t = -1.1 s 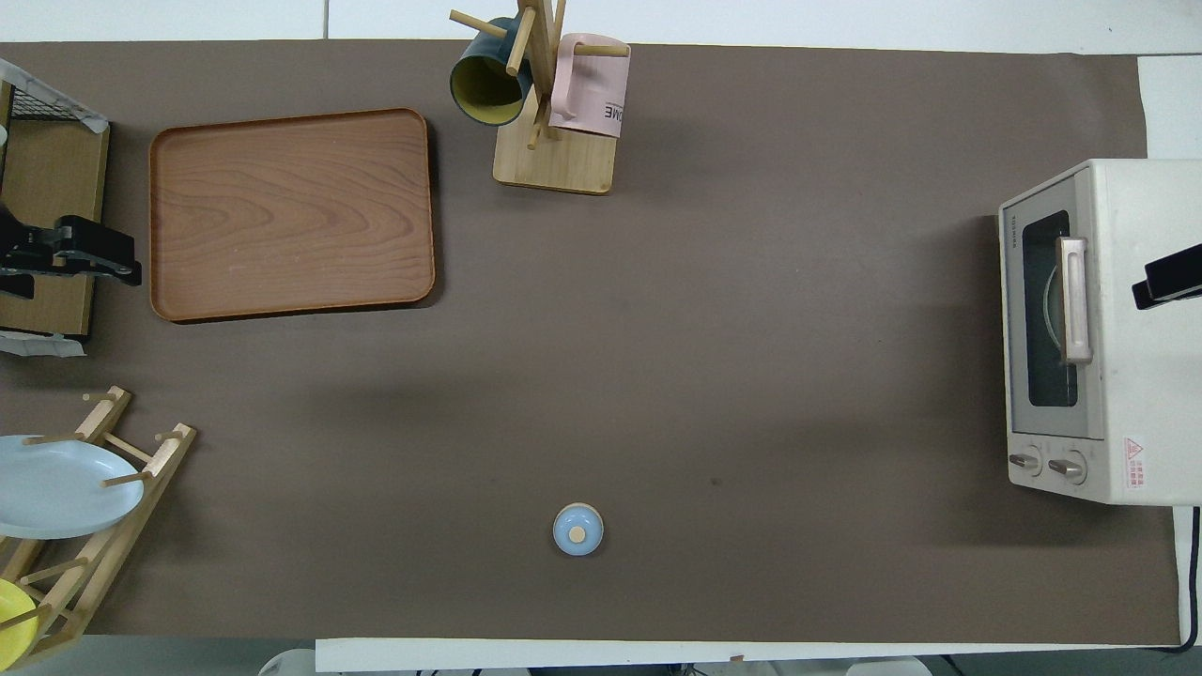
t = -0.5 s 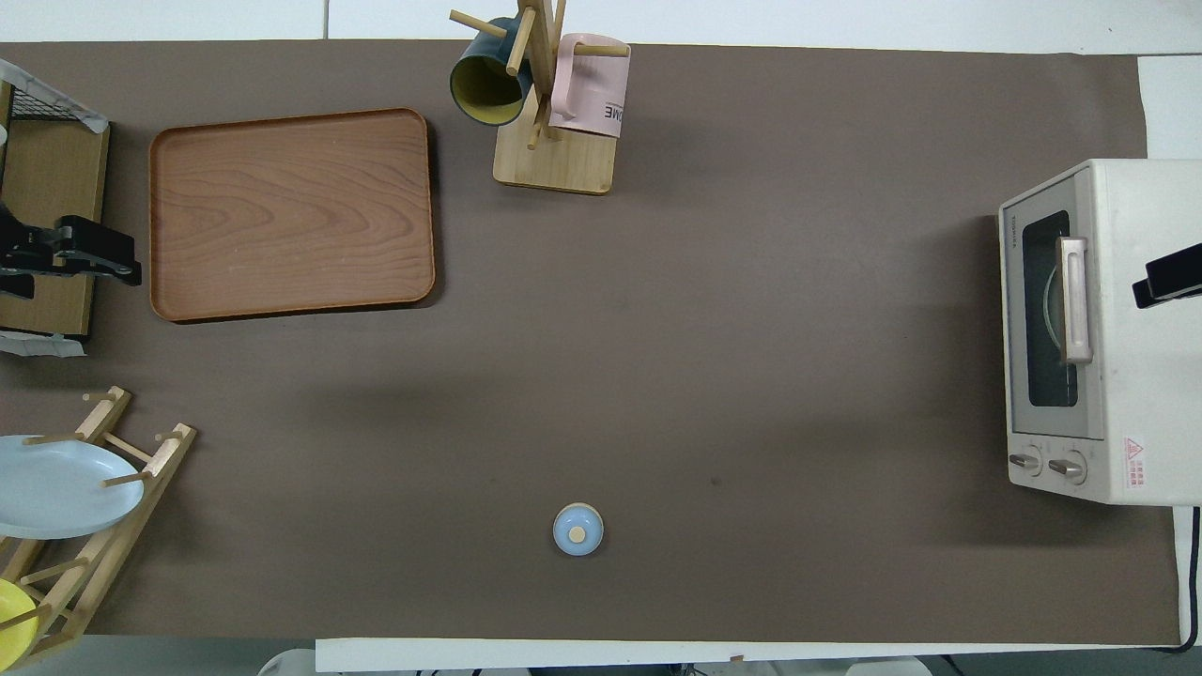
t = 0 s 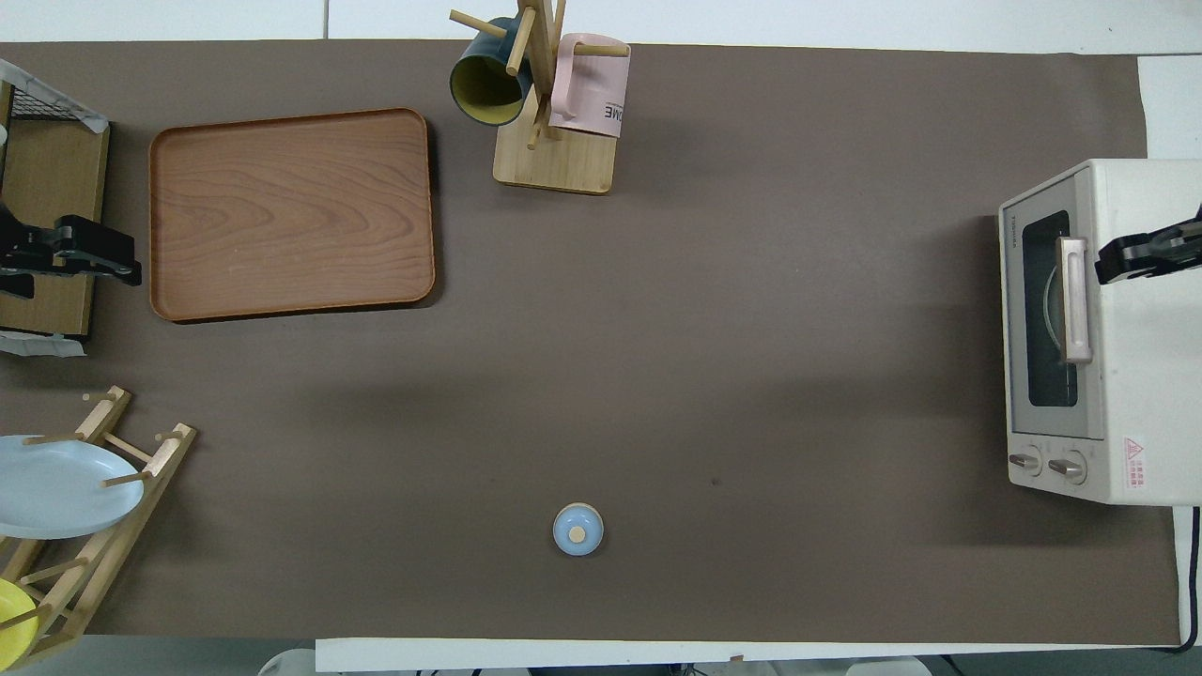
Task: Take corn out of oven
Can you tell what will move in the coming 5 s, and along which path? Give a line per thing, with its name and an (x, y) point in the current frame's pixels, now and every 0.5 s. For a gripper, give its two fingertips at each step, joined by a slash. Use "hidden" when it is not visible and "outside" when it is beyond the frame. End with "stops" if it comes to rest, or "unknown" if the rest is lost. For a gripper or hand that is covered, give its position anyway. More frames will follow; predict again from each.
oven door with glass window: (1052, 306) (1052, 306) (1039, 307) (991, 312) (948, 319) stops
light green plate: (1101, 308) (1101, 308) (1101, 308) hidden (1101, 308) hidden hidden hidden hidden (572, 329) (558, 330)
yellow corn cob: hidden hidden hidden hidden hidden hidden hidden (1010, 285) hidden (587, 314) (569, 315)
robot's right gripper: (1147, 265)/(1103, 273) (1093, 296)/(1093, 297) (1046, 301)/(1046, 301) (924, 301)/(923, 301) (844, 289)/(837, 289) (972, 293)/(921, 288) (964, 304)/(930, 306) (943, 302)/(941, 303) (669, 302)/(667, 302) (492, 321)/(487, 320) (599, 257)/(559, 252)

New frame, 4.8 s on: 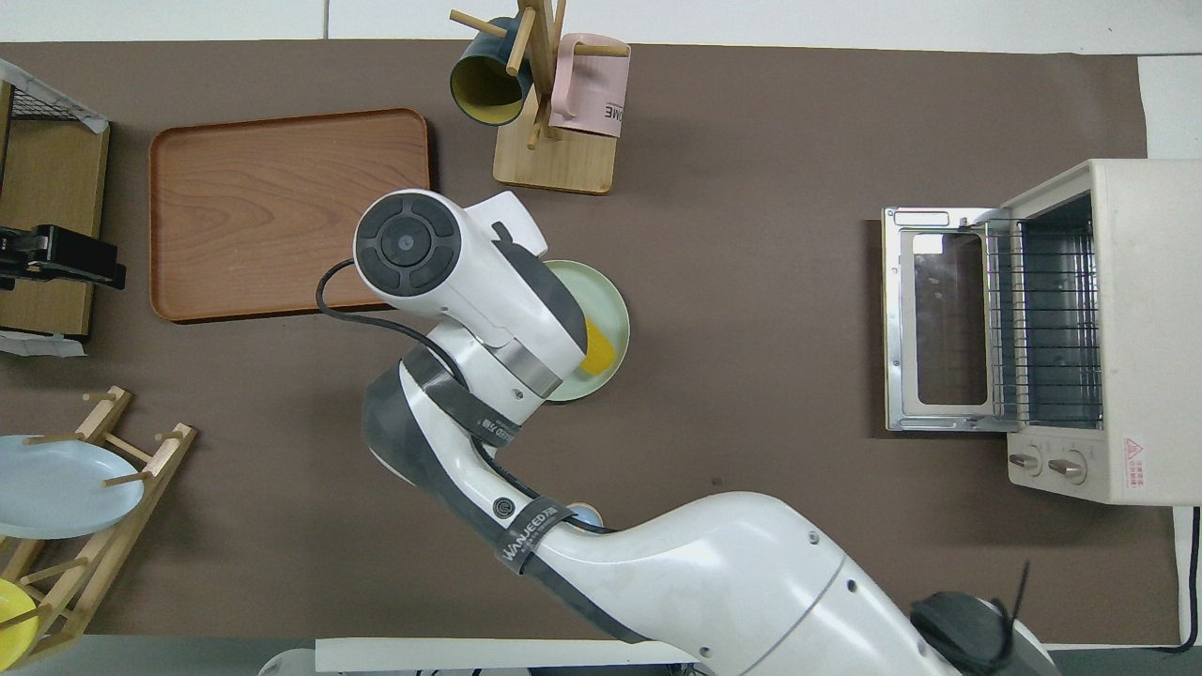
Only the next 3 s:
oven door with glass window: (948, 319) (948, 319) (948, 319) (967, 317) (1020, 310) (1052, 306) (1052, 306)
yellow corn cob: (569, 315) (569, 315) (569, 315) (559, 315) (530, 313) (426, 280) (299, 233)
robot's left gripper: (109, 275)/(6, 277) (261, 285)/(167, 307) (523, 290)/(468, 342) (564, 274)/(519, 321) (571, 303)/(543, 329) (440, 252)/(407, 274) (287, 211)/(249, 214)
robot's right gripper: (498, 293)/(465, 286) (765, 267)/(763, 267) (855, 317)/(854, 317) (878, 319)/(877, 319) (971, 305)/(969, 305) (1153, 287)/(1090, 299) outside/(1141, 315)

